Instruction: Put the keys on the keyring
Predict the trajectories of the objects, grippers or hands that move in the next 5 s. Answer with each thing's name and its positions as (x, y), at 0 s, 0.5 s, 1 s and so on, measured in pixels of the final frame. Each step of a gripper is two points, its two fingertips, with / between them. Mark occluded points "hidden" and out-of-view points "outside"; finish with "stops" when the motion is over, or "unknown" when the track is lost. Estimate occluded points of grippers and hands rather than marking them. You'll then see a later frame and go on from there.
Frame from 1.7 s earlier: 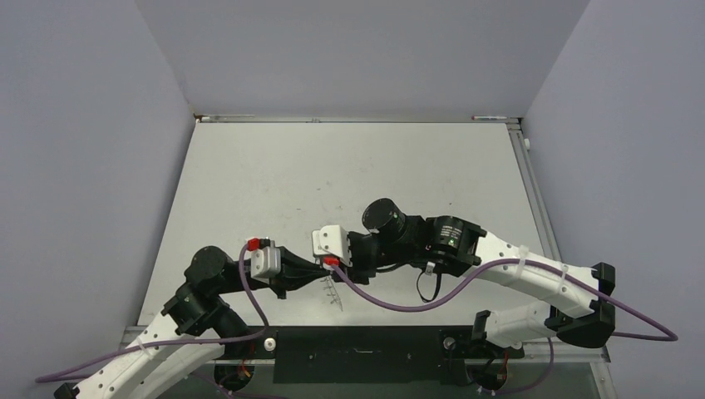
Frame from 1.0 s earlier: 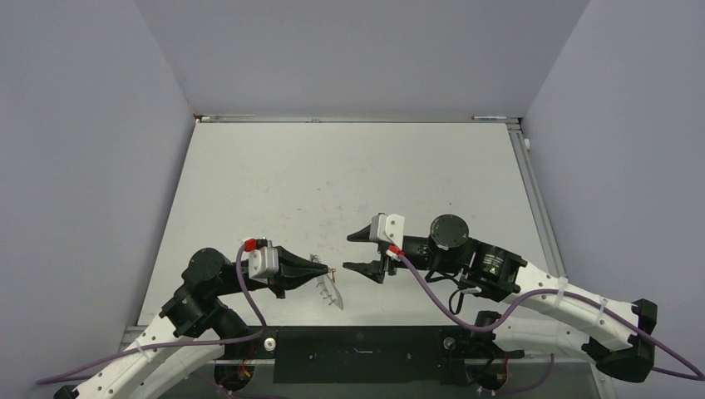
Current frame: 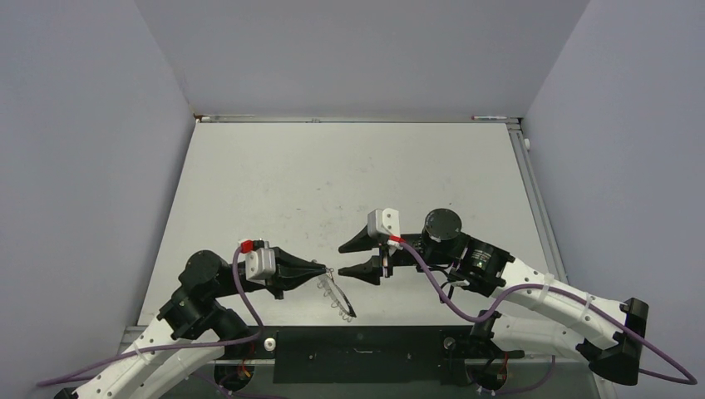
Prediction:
robot's right gripper: (338, 270)/(338, 250) (336, 273)/(335, 257) (333, 272)/(332, 261) (332, 271)/(331, 262) (331, 270)/(331, 266) (334, 271)/(334, 267) (333, 271)/(333, 267) (330, 273)/(330, 268) (331, 276)/(330, 260) (328, 274)/(327, 260) (325, 272)/(324, 268)

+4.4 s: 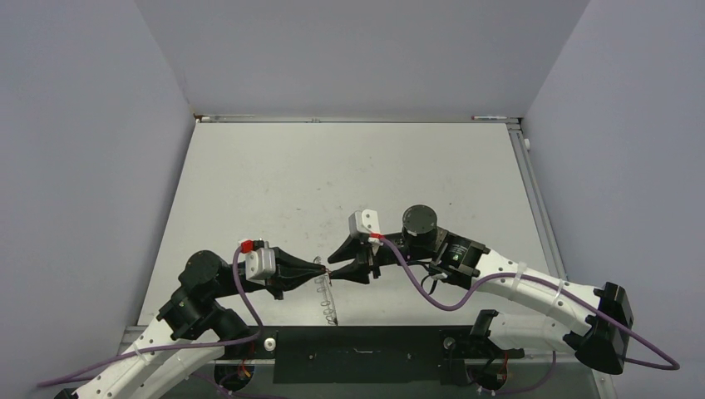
large metal keyring plate with small rings: (325, 291) (328, 287) (334, 283) (340, 279) (341, 281) (341, 288) (336, 287) (332, 287) (330, 287) (325, 282) (322, 282)
robot's left gripper: (325, 267)/(326, 270) (325, 267)/(325, 269) (323, 257)/(326, 275) (319, 252)/(323, 272) (325, 257)/(328, 270) (331, 264)/(332, 273) (334, 265)/(334, 271) (334, 269)/(334, 271) (328, 265)/(328, 267) stops
robot's right gripper: (329, 274)/(328, 260) (325, 273)/(324, 266) (325, 266)/(325, 262) (331, 258)/(331, 254) (340, 267)/(340, 263) (339, 272)/(338, 268) (338, 274)/(337, 270) (335, 275)/(335, 270) (341, 272)/(341, 245) (340, 266)/(341, 244) (329, 279)/(327, 264)

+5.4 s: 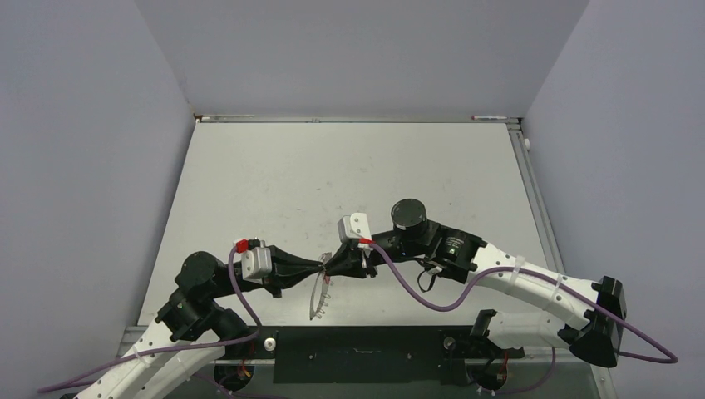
large metal keyring plate with small rings: (321, 287) (318, 284) (315, 286) (321, 284) (319, 283) (318, 285) (317, 283) (331, 274) (345, 293) (339, 291) (340, 289)
small red-headed key: (326, 276) (325, 276) (321, 277) (321, 273) (322, 273) (324, 276) (326, 275) (335, 266) hidden (343, 278) (340, 282)
robot's left gripper: (323, 263)/(323, 266) (322, 264)/(322, 266) (321, 263)/(322, 266) (321, 262)/(321, 265) (321, 262)/(321, 264) (321, 262)/(321, 264) (320, 260)/(322, 265) (317, 252)/(320, 269) (317, 252)/(321, 268) (328, 265)/(329, 275) (333, 271)/(333, 279)
robot's right gripper: (325, 274)/(324, 268) (322, 271)/(322, 267) (321, 274)/(320, 266) (322, 277)/(320, 265) (322, 273)/(320, 261) (321, 269)/(321, 264) (322, 268)/(321, 264) (331, 264)/(331, 260) (348, 276)/(348, 273) (347, 282)/(347, 278) (341, 281)/(341, 278)

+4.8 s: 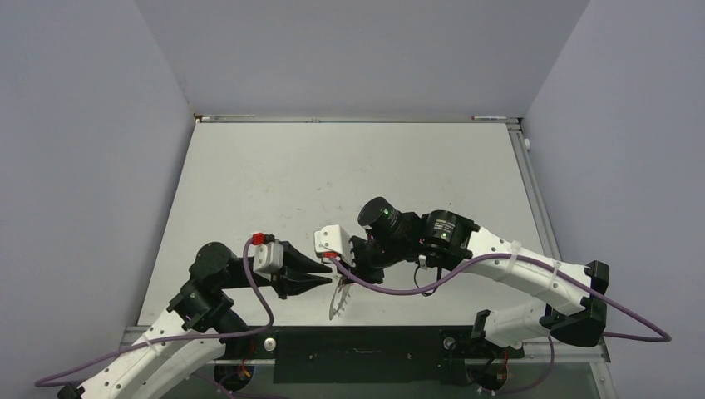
large metal keyring plate with small rings: (340, 290) (338, 288) (336, 291) (331, 296) (328, 291) (328, 286) (326, 287) (326, 290) (319, 285) (332, 291) (331, 286)
small red-headed key: (340, 282) (338, 281) (337, 282) (333, 283) (328, 279) stops
robot's right gripper: (343, 282)/(342, 278) (339, 281)/(339, 277) (338, 281)/(337, 277) (332, 278)/(331, 272) (344, 285)/(343, 261) (334, 285)/(334, 258) (330, 286)/(330, 259) (326, 284)/(325, 262) (326, 278)/(326, 273) (327, 286)/(326, 269) (324, 288)/(323, 273)

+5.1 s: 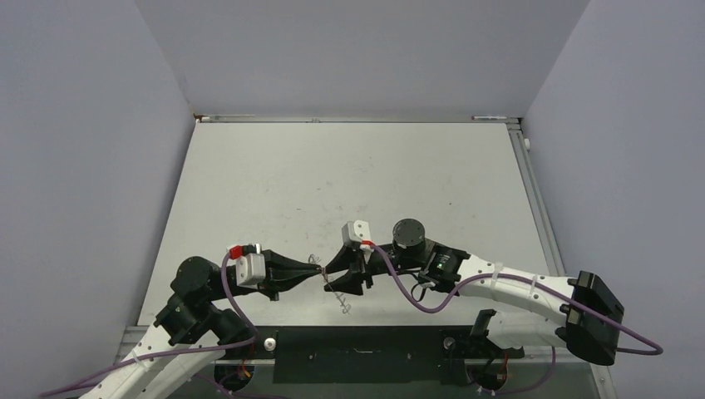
large metal keyring plate with small rings: (329, 284) (323, 286) (326, 283) (325, 285) (326, 284) (326, 282) (326, 283) (325, 283) (322, 286) (324, 271) (324, 256)
small red-headed key: (325, 276) (324, 276) (325, 272) (325, 271) (325, 271) (325, 271) (325, 271) (325, 269) (322, 265) (322, 252) (321, 245)
robot's left gripper: (320, 267)/(321, 269) (320, 265)/(320, 267) (320, 264)/(320, 267) (320, 264)/(320, 267) (320, 264)/(320, 267) (320, 263)/(320, 266) (320, 263)/(320, 266) (320, 263)/(320, 265) (319, 262)/(320, 264) (318, 257)/(318, 259) (313, 244)/(321, 269)
robot's right gripper: (324, 287)/(323, 271) (323, 279)/(322, 273) (326, 270)/(326, 266) (333, 287)/(330, 264) (330, 277)/(328, 257) (325, 274)/(323, 256) (322, 274)/(320, 261) (320, 276)/(319, 265) (318, 275)/(318, 271) (320, 256)/(320, 252) (327, 243)/(327, 239)

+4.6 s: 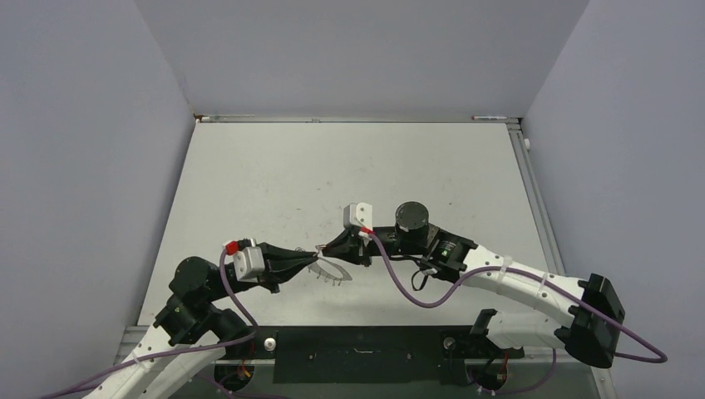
large metal keyring plate with small rings: (325, 267) (324, 251) hidden hidden hidden (322, 237) (323, 238) (327, 237) stops
robot's left gripper: (317, 255)/(318, 257) (310, 239)/(320, 273) (281, 218)/(306, 255) (240, 203)/(278, 225) (215, 203)/(256, 219) (214, 204)/(256, 217) (215, 204)/(256, 217) (218, 204)/(259, 217) stops
robot's right gripper: (324, 251)/(324, 247) (326, 244)/(326, 239) (333, 236)/(334, 232) (322, 234)/(322, 230) (289, 211)/(289, 207) (349, 252)/(350, 248) (367, 254)/(369, 251) (390, 247)/(394, 240) (373, 240)/(384, 231) (361, 249)/(371, 244) (361, 246)/(370, 242)

